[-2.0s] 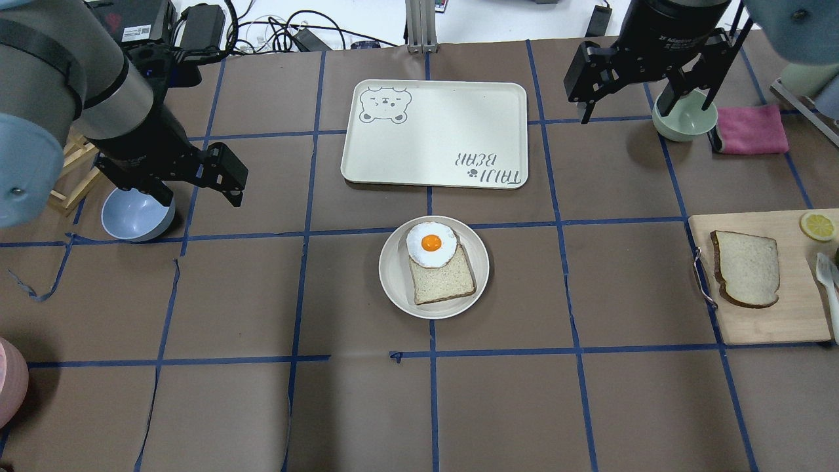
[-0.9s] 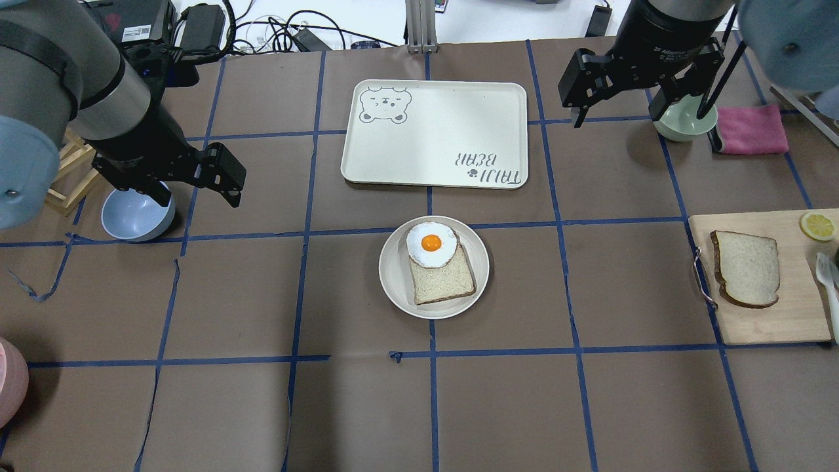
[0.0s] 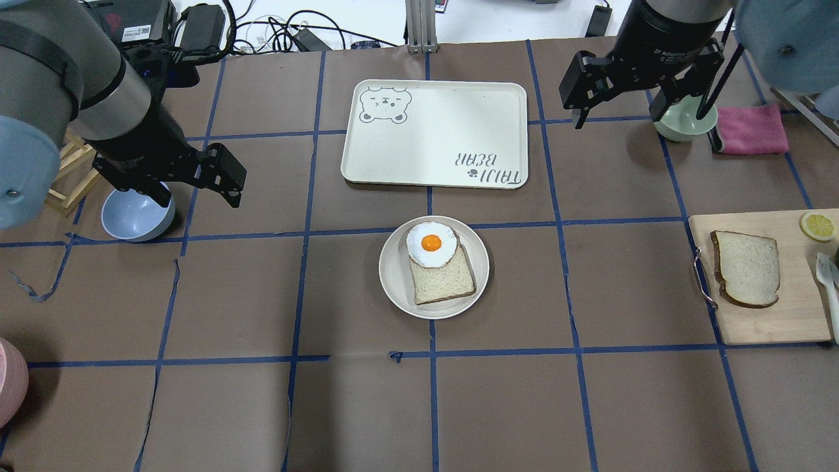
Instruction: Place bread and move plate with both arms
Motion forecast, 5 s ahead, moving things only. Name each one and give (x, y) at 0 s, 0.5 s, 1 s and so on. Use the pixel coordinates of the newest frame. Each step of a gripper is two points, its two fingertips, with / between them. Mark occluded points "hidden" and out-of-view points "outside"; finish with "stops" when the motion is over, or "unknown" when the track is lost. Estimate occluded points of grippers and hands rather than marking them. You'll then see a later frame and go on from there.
robot's right gripper: (578, 121)/(650, 116) (579, 122)/(650, 116) (590, 115)/(661, 110) (675, 136)/(747, 131) (701, 191)/(765, 187) (698, 237)/(753, 234) (703, 258)/(738, 257) (712, 264)/(733, 263) (720, 264)/(727, 264) (720, 268)/(723, 268) (730, 256)/(733, 256)

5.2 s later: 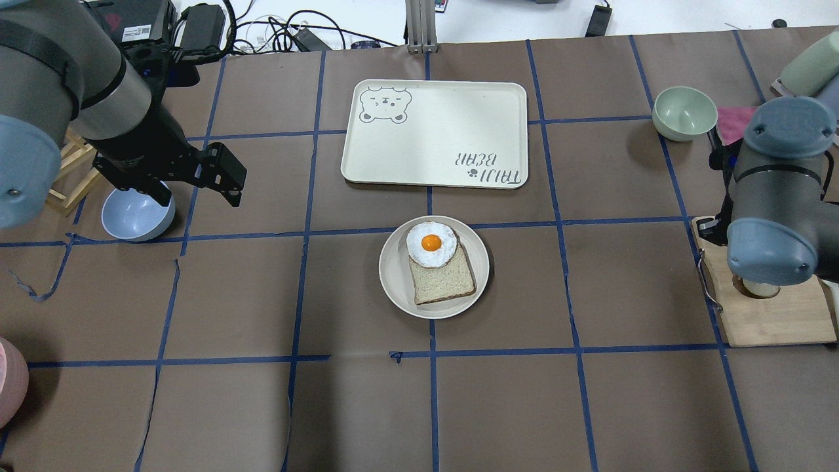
dark-crusted bread slice: (758, 265) (712, 224) (666, 183) (562, 182) (477, 222) (441, 248) (440, 255) stops
robot's left gripper: (170, 201)/(235, 201) (170, 202)/(235, 201) (170, 202)/(235, 202) (170, 202)/(235, 202) (169, 202)/(234, 202) (168, 202)/(233, 202) (166, 201)/(232, 202) (167, 202)/(232, 202) (169, 202)/(234, 202) (168, 197)/(233, 196) (196, 212)/(257, 207)
robot's right gripper: (734, 248)/(737, 247) (738, 202)/(741, 202) (656, 161)/(659, 160) (542, 156)/(544, 156) (445, 209)/(447, 209) (418, 239)/(420, 239) (419, 247)/(422, 247) (410, 216)/(439, 212) (491, 125)/(550, 121) (549, 71)/(618, 67) (567, 68)/(637, 65)

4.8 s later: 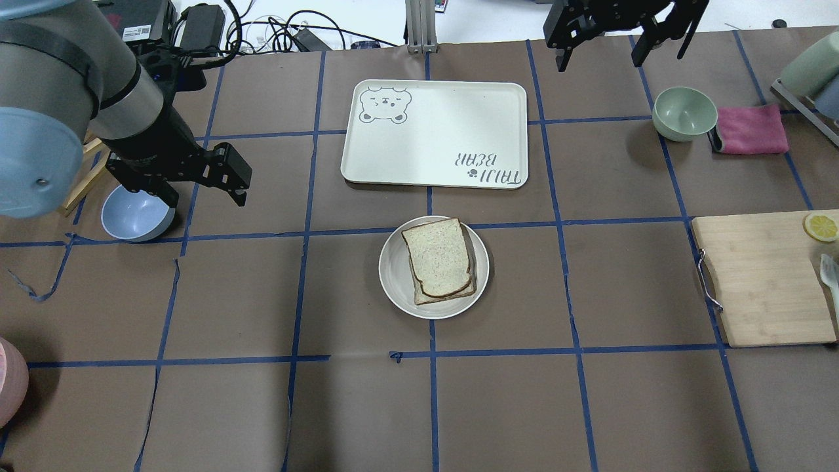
dark-crusted bread slice: (439, 258) (439, 258) (439, 258) (439, 258) (439, 258) (433, 256) (436, 247) (427, 218) (422, 176) (429, 145) (440, 131)
round white plate: (434, 267) (434, 267) (434, 267) (434, 267) (434, 267) (430, 266) (430, 258) (416, 230) (408, 189) (415, 159) (426, 146)
pale bread slice: (442, 273) (442, 273) (442, 273) (442, 273) (442, 273) (437, 272) (439, 262) (424, 234) (418, 194) (423, 164) (433, 150)
fried egg: hidden hidden hidden hidden hidden hidden hidden (413, 208) (407, 167) (414, 138) (425, 127)
robot's left gripper: (178, 204)/(241, 201) (247, 217)/(303, 211) (311, 232)/(358, 229) (344, 248)/(387, 246) (356, 263)/(394, 261) (375, 267)/(385, 267) (378, 254)/(382, 254) (361, 224)/(364, 224) (349, 181)/(352, 181) (369, 137)/(371, 137) (383, 118)/(385, 117)
robot's right gripper: (563, 65)/(633, 61) (568, 79)/(637, 75) (569, 88)/(639, 84) stops

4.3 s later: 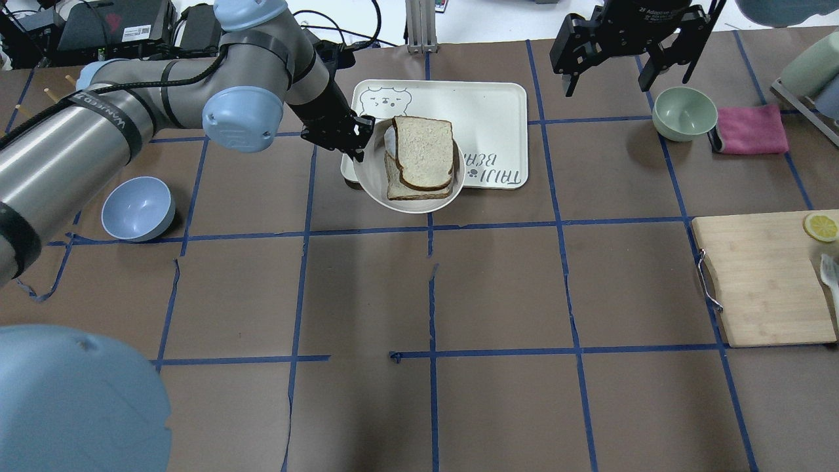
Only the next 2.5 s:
dark-crusted bread slice: (423, 152) (435, 138) (446, 124) (457, 111) stops
round white plate: (409, 165) (420, 152) (432, 139) (443, 126) stops
pale bread slice: (418, 170) (428, 157) (438, 144) (447, 130) stops
fried egg: (409, 143) (420, 132) (430, 121) (441, 110) stops
robot's left gripper: (357, 157)/(359, 156) (377, 126)/(379, 125) (388, 116)/(390, 115) (384, 121)/(396, 119) (333, 113)/(372, 106) (266, 101)/(315, 97)

